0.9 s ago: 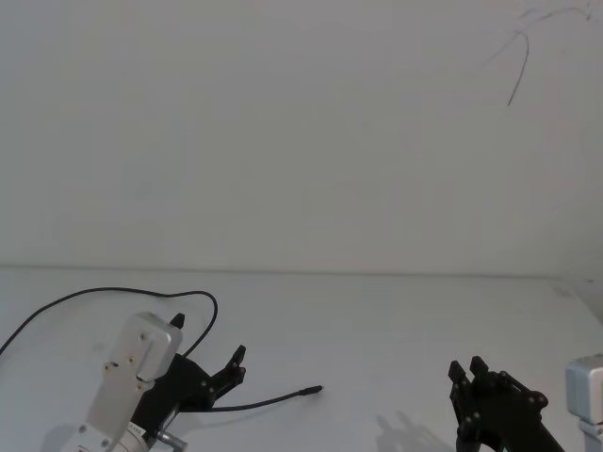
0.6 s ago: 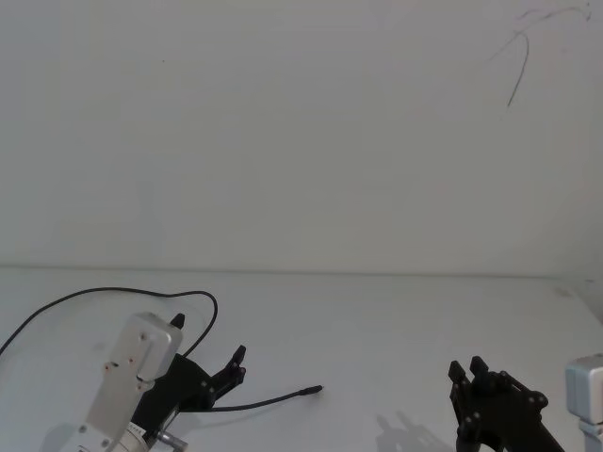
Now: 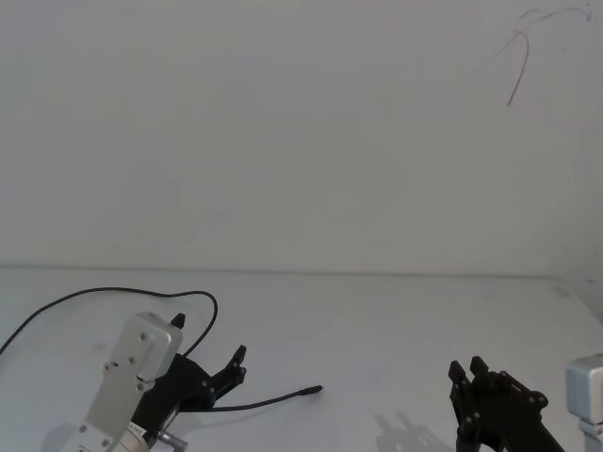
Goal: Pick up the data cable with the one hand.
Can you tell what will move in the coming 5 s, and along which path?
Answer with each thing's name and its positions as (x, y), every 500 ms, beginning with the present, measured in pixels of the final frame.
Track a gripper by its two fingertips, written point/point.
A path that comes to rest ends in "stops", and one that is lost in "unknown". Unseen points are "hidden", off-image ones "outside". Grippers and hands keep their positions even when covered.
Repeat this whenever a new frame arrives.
black data cable: (161, 345) (161, 345) (161, 345) (161, 345) (161, 345) (161, 345) (161, 345) (159, 344) (157, 341) (156, 345) (157, 359)
robot's left gripper: (184, 314)/(243, 347) (179, 304)/(236, 337) (176, 324)/(227, 364) (182, 350)/(227, 397) (191, 364)/(229, 415) (213, 366)/(244, 422) (231, 376)/(254, 431) (233, 392)/(245, 421) (234, 398)/(236, 403) (235, 388)/(238, 392) (219, 410)/(221, 414)

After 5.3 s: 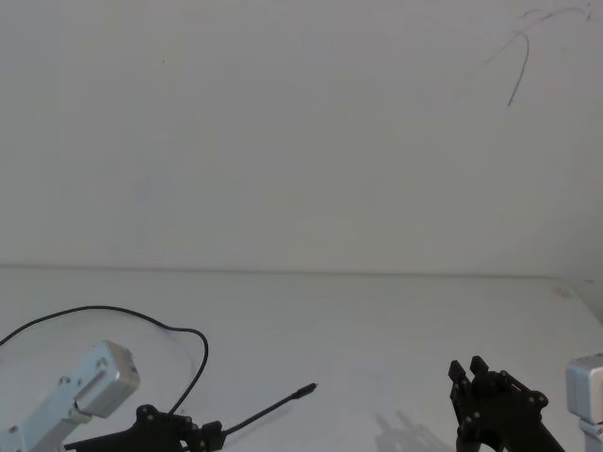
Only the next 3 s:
black data cable: (157, 368) (166, 380) (169, 384) stops
robot's left gripper: (223, 428)/(226, 433) (237, 447)/outside outside stops
robot's right gripper: (453, 365)/(469, 361) (449, 349)/(465, 345) (418, 328)/(433, 326) (392, 318)/(408, 315) (380, 309)/(395, 305) (367, 307)/(382, 305) (358, 304)/(372, 302)

